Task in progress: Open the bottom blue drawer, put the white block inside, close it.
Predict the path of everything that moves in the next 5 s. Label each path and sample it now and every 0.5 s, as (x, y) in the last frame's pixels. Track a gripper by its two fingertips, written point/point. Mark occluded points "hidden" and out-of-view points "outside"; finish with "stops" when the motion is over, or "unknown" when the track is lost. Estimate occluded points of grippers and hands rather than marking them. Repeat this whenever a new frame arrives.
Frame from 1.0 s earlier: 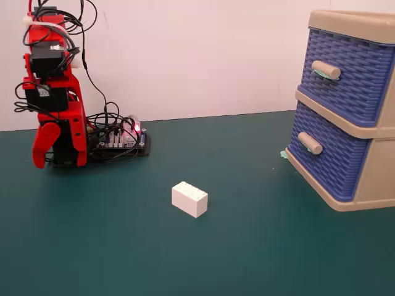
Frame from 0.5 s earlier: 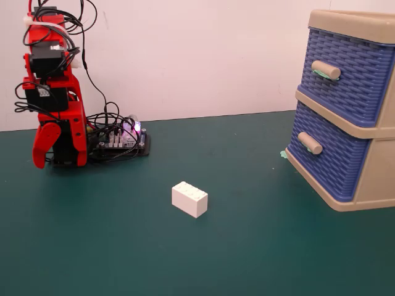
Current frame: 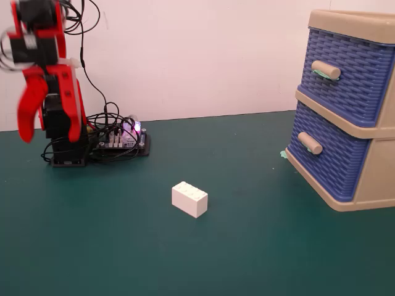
white block: (189, 199) (189, 199) (189, 199) (189, 199) (189, 199) (189, 199) (189, 199) (189, 199) (189, 199) (189, 199) (197, 176)
blue woven drawer: (343, 149) (343, 149) (343, 149) (342, 149) (337, 150) (321, 151) (312, 151) stops
gripper: (35, 145)/(68, 143) (217, 133)/(236, 112) (281, 162)/(285, 136) (331, 150)/(331, 124) (327, 149)/(329, 143) (255, 135)/(255, 135) (220, 126)/(235, 101) (182, 166)/(202, 151) (198, 206)/(216, 190) (200, 221)/(215, 207) (217, 187)/(223, 181)

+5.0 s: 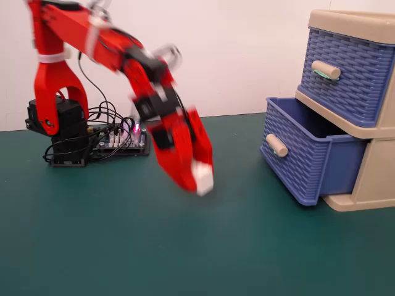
white block: (197, 176) (297, 57) (310, 80) hidden hidden hidden hidden hidden hidden hidden hidden
blue woven drawer: (312, 151) (312, 151) (312, 151) (312, 151) (314, 151) (322, 150) (337, 150) (343, 149) stops
gripper: (217, 187)/(223, 181) (327, 58)/(333, 47) (334, 83)/(342, 70) (296, 103)/(315, 81) (259, 133)/(282, 119) (306, 144)/(324, 125) (316, 102)/(335, 79) (134, 127)/(175, 116) (49, 178)/(80, 175) (45, 178)/(72, 177) (40, 178)/(68, 175)

